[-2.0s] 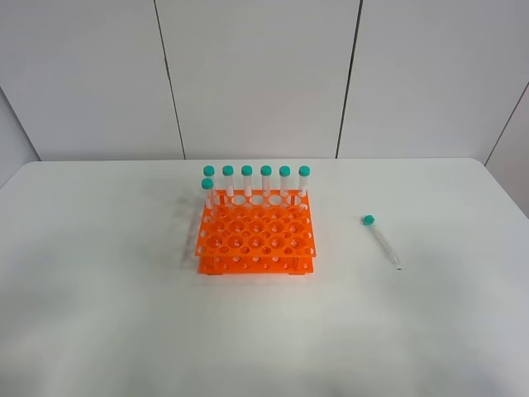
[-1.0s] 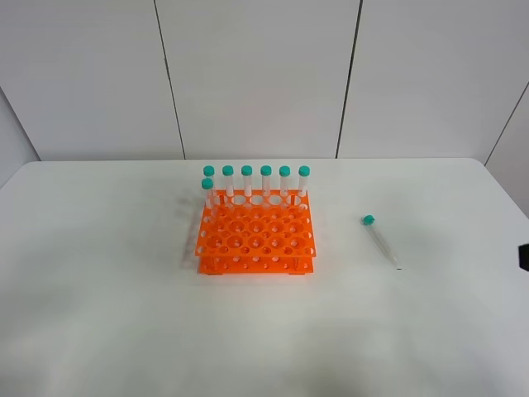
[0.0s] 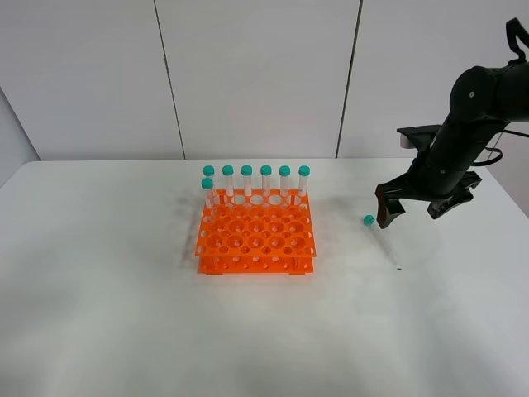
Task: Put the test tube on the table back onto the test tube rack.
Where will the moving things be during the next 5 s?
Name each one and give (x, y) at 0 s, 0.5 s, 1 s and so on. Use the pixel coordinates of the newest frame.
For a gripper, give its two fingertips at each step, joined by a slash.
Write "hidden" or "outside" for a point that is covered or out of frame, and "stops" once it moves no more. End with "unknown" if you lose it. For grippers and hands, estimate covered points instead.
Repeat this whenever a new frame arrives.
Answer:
clear test tube with green cap: (382, 240) (382, 240) (382, 240) (382, 240) (382, 240) (382, 240) (382, 240) (389, 227) (427, 164) (425, 185) (338, 188)
right gripper: (382, 227)/(434, 218) (370, 235)/(418, 228) (364, 237)/(410, 230) (363, 239)/(409, 232) (362, 245)/(408, 238) (362, 251)/(408, 245) (375, 252)/(401, 248) (390, 242)/(402, 239) (425, 180)/(436, 177) (424, 210)/(430, 202) (344, 226)/(339, 209)

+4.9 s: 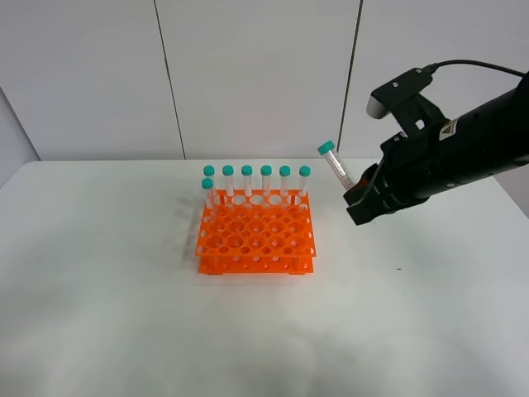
clear test tube with green cap: (347, 180) (310, 211) (285, 218) (281, 202) (280, 204) (279, 207) (279, 210) stops
left gripper: outside outside outside (67, 177)/(50, 199) (153, 134)/(135, 161) (213, 141)/(191, 166) (288, 161)/(257, 181) (300, 160)/(269, 178) (295, 161)/(270, 176) (289, 164)/(274, 173) (286, 165)/(277, 171)
right gripper: (353, 220)/(348, 202) (316, 244)/(310, 231) (290, 247)/(284, 236) (283, 230)/(278, 219) (282, 232)/(277, 220) (282, 235)/(276, 223) (281, 238)/(276, 226) (282, 240)/(276, 227) (282, 239)/(277, 226) (284, 238)/(278, 225) (274, 243)/(288, 219)

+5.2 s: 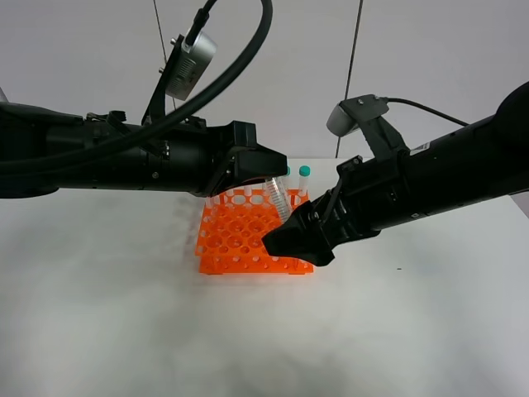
clear test tube with green cap: (283, 209) (283, 209) (283, 209) (283, 209) (283, 210) (283, 210) (284, 211) (278, 185) (263, 154) (220, 141) (207, 149)
left gripper: (287, 165)/(277, 171) (287, 165)/(277, 171) (287, 165)/(277, 171) (287, 165)/(277, 171) (287, 165)/(277, 171) (287, 165)/(277, 171) (287, 165)/(278, 172) (279, 134)/(269, 141) (262, 96)/(252, 105) (223, 97)/(218, 93) (218, 136)/(218, 109)
right gripper: (266, 247)/(294, 215) (321, 218)/(357, 184) (411, 210)/(481, 196) (446, 239)/(514, 236) (484, 287)/(521, 285) (522, 334)/(527, 333) outside outside outside outside outside

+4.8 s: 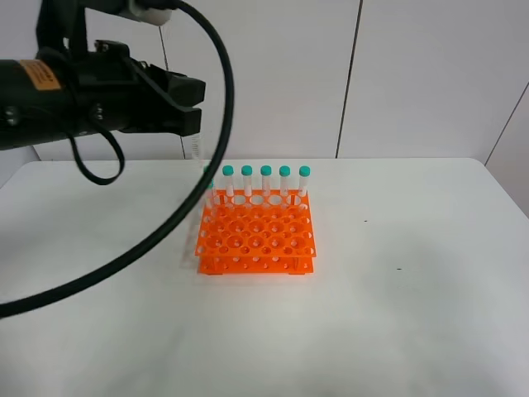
clear test tube with green cap: (196, 135) (230, 177) (224, 170) (226, 169) (228, 178) (230, 188) (230, 191) (229, 194) (228, 201) (231, 206) (231, 205)
left gripper: (200, 122)/(204, 92) (253, 164)/(244, 142) (247, 151)/(235, 138) (247, 151)/(235, 136) (248, 160)/(237, 145) (250, 170)/(239, 155) (249, 174)/(239, 156) (246, 179)/(238, 159) (246, 189)/(237, 170) (247, 199)/(239, 179) (248, 198)/(239, 179)

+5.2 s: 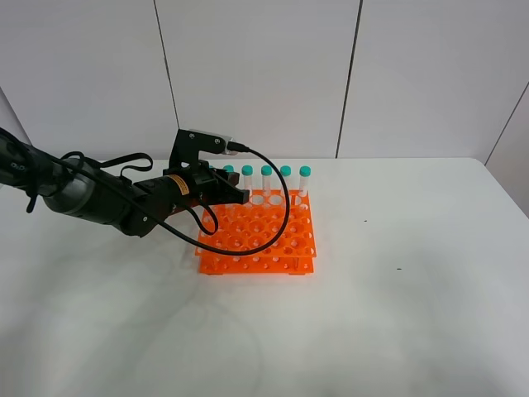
left gripper: (248, 197)/(239, 179) (248, 195)/(239, 179) (248, 197)/(239, 180) (248, 193)/(240, 176) (248, 178)/(241, 162) (224, 149)/(213, 130) (195, 161)/(169, 144) (162, 192)/(120, 178) (110, 202)/(65, 189) (68, 208)/(22, 194) (27, 264)/(0, 251)

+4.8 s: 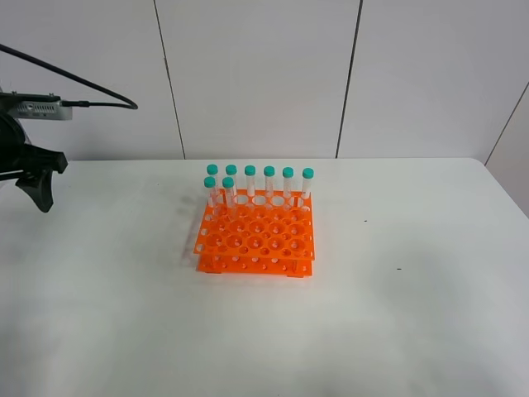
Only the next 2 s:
left gripper: (46, 212)/(0, 197) (6, 321)/(0, 310) outside outside outside

